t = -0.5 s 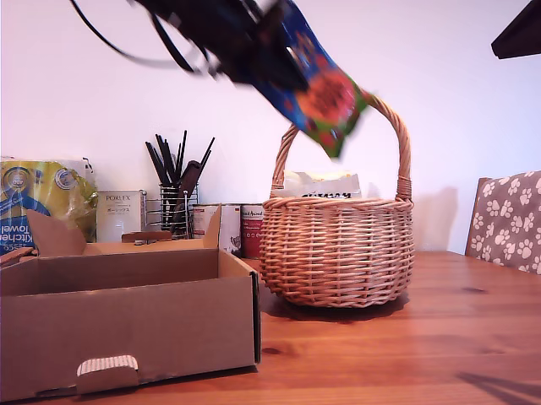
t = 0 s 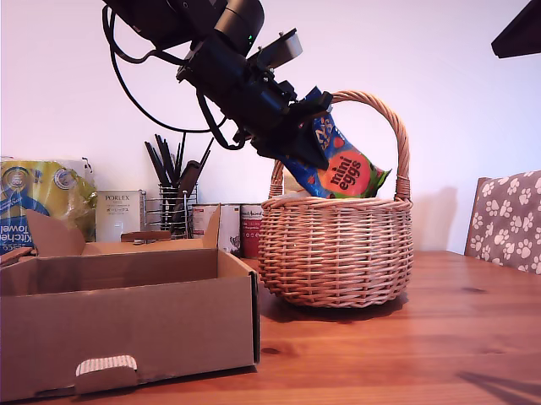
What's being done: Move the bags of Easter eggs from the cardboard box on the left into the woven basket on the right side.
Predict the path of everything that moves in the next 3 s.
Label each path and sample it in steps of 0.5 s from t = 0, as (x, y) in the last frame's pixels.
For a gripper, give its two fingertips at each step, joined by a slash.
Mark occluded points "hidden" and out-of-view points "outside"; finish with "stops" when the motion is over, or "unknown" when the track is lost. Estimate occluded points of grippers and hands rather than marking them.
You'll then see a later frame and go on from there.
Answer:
blue Terry's mini eggs bag: (330, 155) (332, 173) (335, 191) stops
left gripper: (325, 170)/(330, 164) (306, 167)/(327, 163) (287, 163)/(324, 163) (245, 150)/(270, 148) (207, 138)/(217, 132) outside outside

